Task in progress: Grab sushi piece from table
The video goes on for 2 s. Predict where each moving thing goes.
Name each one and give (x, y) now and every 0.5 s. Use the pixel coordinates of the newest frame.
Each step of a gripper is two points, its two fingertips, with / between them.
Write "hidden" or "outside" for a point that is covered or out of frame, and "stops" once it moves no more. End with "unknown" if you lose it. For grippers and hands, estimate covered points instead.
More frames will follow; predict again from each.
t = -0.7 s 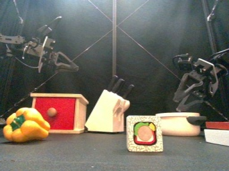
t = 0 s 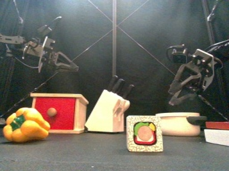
right gripper: (170, 93)/(171, 104) (169, 87)/(159, 96) (161, 100)/(151, 105) (154, 113)/(143, 115) (146, 126)/(135, 125)

